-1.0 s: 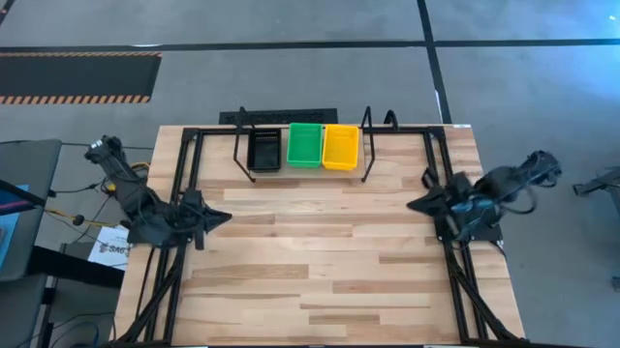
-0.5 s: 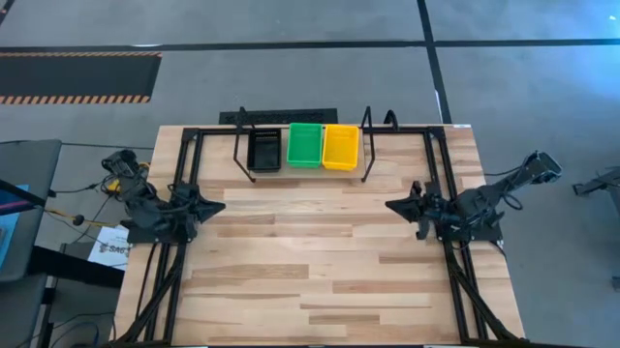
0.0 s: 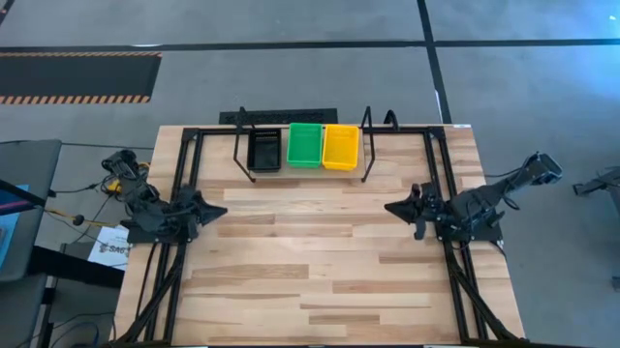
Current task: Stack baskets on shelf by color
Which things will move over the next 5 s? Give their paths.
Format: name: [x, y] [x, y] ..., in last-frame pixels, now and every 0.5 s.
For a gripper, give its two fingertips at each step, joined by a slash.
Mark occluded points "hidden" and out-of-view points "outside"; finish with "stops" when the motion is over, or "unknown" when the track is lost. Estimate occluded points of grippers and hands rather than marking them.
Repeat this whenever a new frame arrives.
robot's left gripper: [228, 212]/[228, 212] [227, 197]/[227, 197] [231, 203]/[231, 203] [231, 199]/[231, 199] [231, 199]/[231, 199] [231, 200]/[231, 200] [235, 200]/[235, 200] [237, 201]/[237, 201] [236, 195]/[236, 195] [234, 191]/[234, 191] [239, 189]/[239, 189]
robot's right gripper: [385, 208]/[385, 207] [378, 193]/[378, 192] [388, 187]/[387, 185] [385, 209]/[385, 207] [398, 204]/[397, 202] [400, 198]/[400, 195] [404, 204]/[403, 202] [401, 208]/[400, 206] [398, 210]/[397, 208] [401, 212]/[400, 210] [401, 217]/[400, 215]

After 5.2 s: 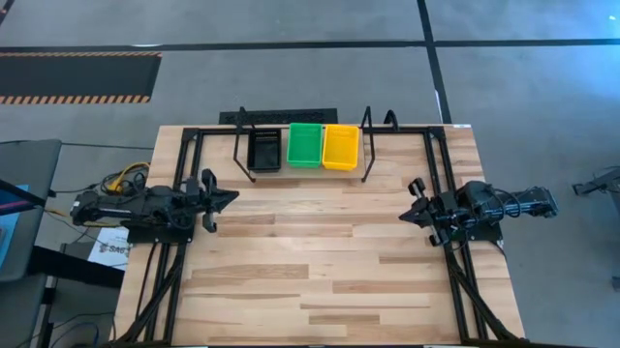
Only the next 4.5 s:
robot's right gripper: [401, 219]/[400, 216] [396, 225]/[395, 223] [390, 212]/[390, 210] [390, 219]/[389, 217] stops

